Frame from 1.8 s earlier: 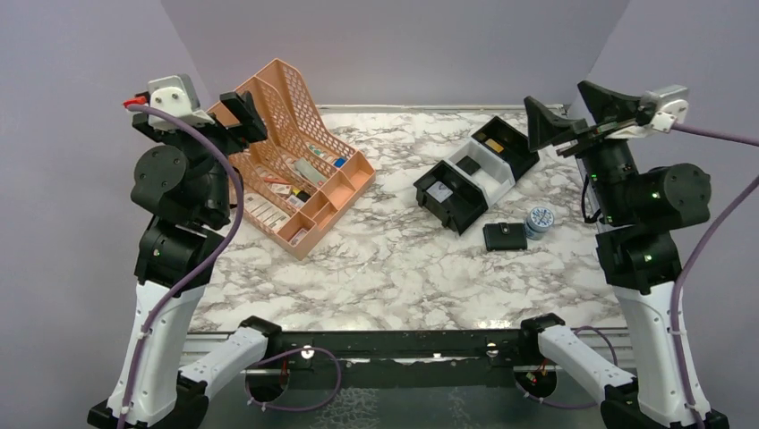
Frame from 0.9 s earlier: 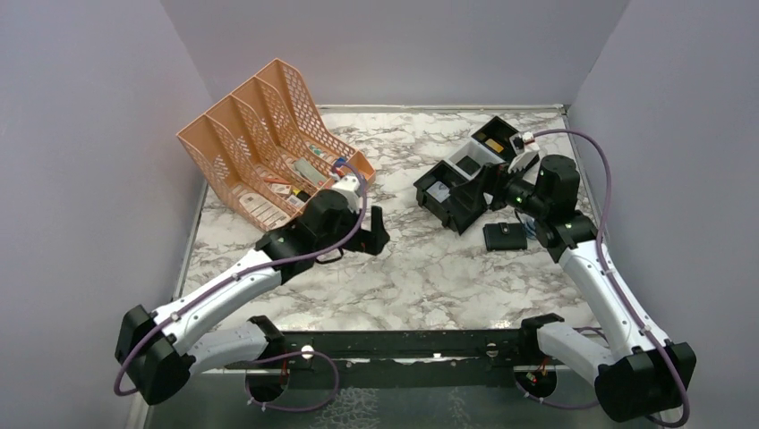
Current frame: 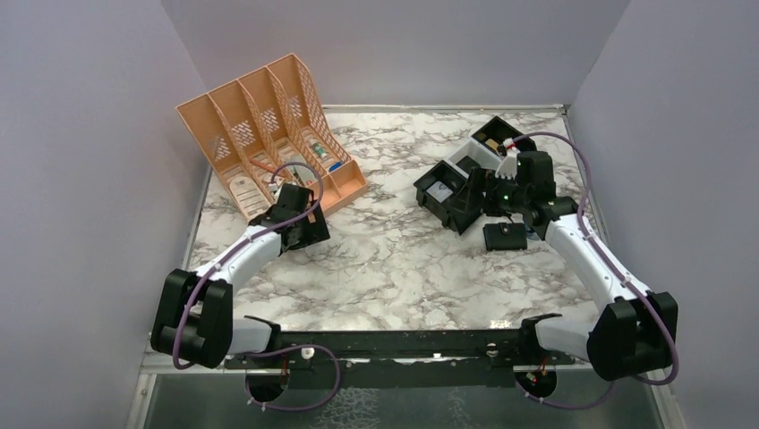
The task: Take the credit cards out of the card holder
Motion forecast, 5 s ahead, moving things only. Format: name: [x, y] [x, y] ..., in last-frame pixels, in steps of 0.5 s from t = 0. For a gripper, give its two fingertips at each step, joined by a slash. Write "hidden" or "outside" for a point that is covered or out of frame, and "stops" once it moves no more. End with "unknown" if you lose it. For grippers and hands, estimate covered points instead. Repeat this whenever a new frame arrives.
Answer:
orange mesh desk organizer: [272, 147] [269, 145] [265, 141] [263, 140] stops
black and white three-bin tray: [477, 173] [477, 173] [474, 171] [470, 176] [467, 185] [440, 197] [428, 200] [423, 201] stops
robot's left gripper: [292, 245]/[324, 235] [319, 222]/[349, 215] [318, 208]/[347, 201] [316, 207]/[346, 202] [314, 214]/[344, 209] [312, 221]/[342, 215] [315, 225]/[344, 218] [318, 218]/[347, 210] [318, 206]/[346, 198] [318, 198]/[345, 190] [313, 201]/[341, 192]
robot's right gripper: [451, 203]/[478, 206] [458, 183]/[489, 188] [455, 191]/[479, 191] [453, 197]/[466, 196] [441, 206]/[450, 205] [419, 221]/[427, 219] [394, 216]/[405, 214] [396, 215]/[406, 212] [399, 220]/[414, 215] [384, 195]/[404, 191] [388, 198]/[399, 195]

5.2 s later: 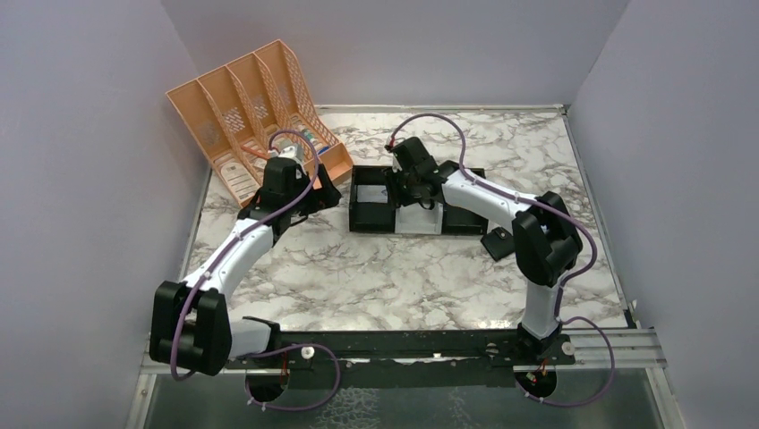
black card holder: [504, 241] [504, 241] [504, 241] [504, 241] [504, 241] [504, 241] [504, 241] [501, 240] [496, 240] [490, 240] [467, 260]
robot's left gripper: [311, 202]/[339, 194] [312, 216]/[341, 208] [316, 220]/[345, 215] [312, 221]/[341, 221] stops
robot's right gripper: [389, 205]/[400, 201] [391, 215]/[403, 210] [390, 203]/[415, 194] [493, 206]/[527, 221] [511, 208]/[542, 225] [509, 225]/[534, 245] [504, 242]/[521, 257] [506, 243]/[511, 248] [497, 245]/[507, 255] [495, 247]/[497, 247] [468, 267]/[469, 267]

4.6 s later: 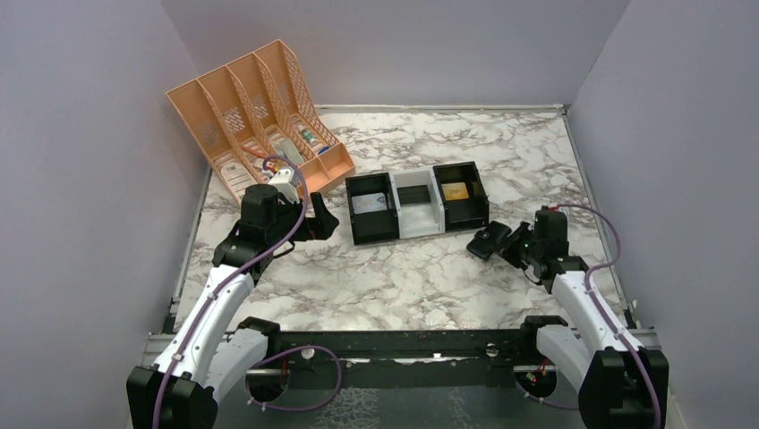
black card holder: [489, 241] [461, 265] [434, 289] [428, 294] stops
robot's left gripper: [307, 220]/[338, 220] [309, 220]/[339, 221] [355, 239]/[380, 249] [398, 274]/[423, 283] [416, 284]/[442, 294] [412, 283]/[438, 294] [426, 285]/[428, 286] [413, 282]/[431, 290] [417, 284]/[426, 288] [419, 286]/[428, 291] [425, 289]/[425, 289]
robot's right gripper: [493, 249]/[494, 250] [464, 270]/[465, 271] [440, 282]/[450, 285] [442, 278]/[450, 280] [439, 283]/[447, 286] stops

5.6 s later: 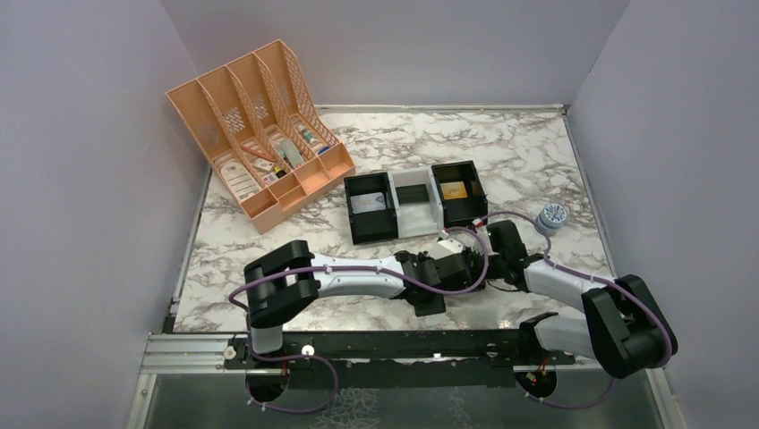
robot's left gripper: [419, 286]/[425, 290] [418, 287]/[427, 297] [424, 294]/[425, 295] [415, 300]/[415, 300] [400, 285]/[416, 301] [398, 284]/[424, 295] [399, 288]/[414, 293] [399, 291]/[405, 293] [401, 290]/[402, 290] [405, 277]/[405, 277] [425, 270]/[425, 270]
robot's right gripper: [441, 287]/[443, 288] [441, 287]/[443, 288] [441, 287]/[443, 288] [442, 287]/[443, 287] [442, 287]/[443, 287] [442, 287]/[444, 287] [442, 286]/[444, 287] [442, 286]/[444, 287] [441, 283]/[446, 285] [434, 267]/[445, 269] [443, 249]/[458, 253]

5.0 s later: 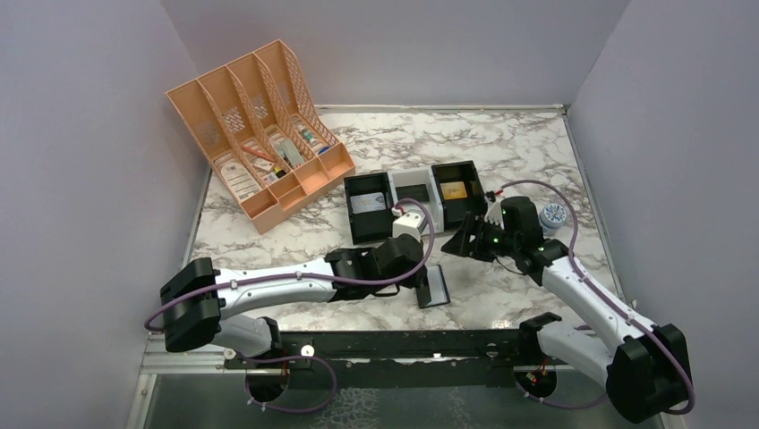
black card holder: [432, 287] [428, 286] [421, 286] [419, 286] stops
robot's left gripper: [425, 270]/[425, 270] [390, 278]/[390, 278] [379, 281]/[379, 281] [378, 283]/[378, 283] [377, 284]/[377, 284] [377, 284]/[377, 284] [379, 284]/[379, 284] [379, 284]/[379, 284] [379, 284]/[379, 284] [382, 284]/[382, 284] [370, 289]/[391, 288]
robot's right gripper: [443, 248]/[459, 252] [436, 262]/[446, 265] [434, 274]/[444, 276] [434, 286]/[443, 290] [430, 289]/[439, 292] [432, 282]/[442, 285] [429, 288]/[438, 291] [429, 283]/[439, 285] [425, 286]/[434, 289] [400, 287]/[409, 288] [398, 286]/[408, 290]

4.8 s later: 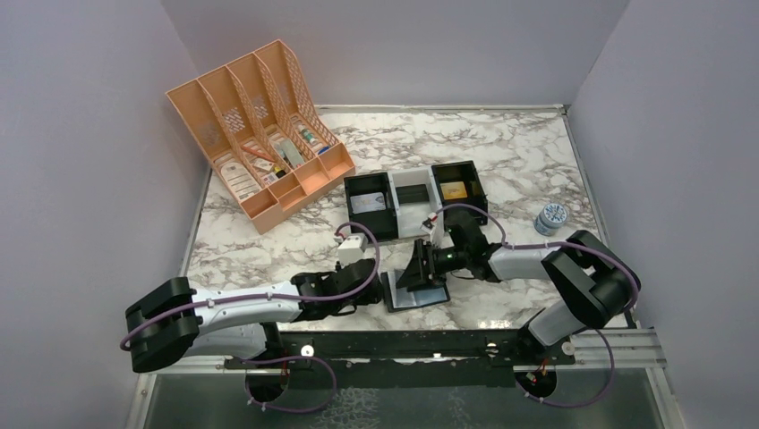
robot's left gripper: [368, 288]/[383, 288] [377, 293]/[399, 292] [388, 288]/[398, 288] stops
robot's right gripper: [397, 285]/[407, 289] [401, 284]/[408, 288] [403, 274]/[411, 277] [437, 258]/[450, 261] [439, 275]/[452, 278] [433, 281]/[446, 284] stops

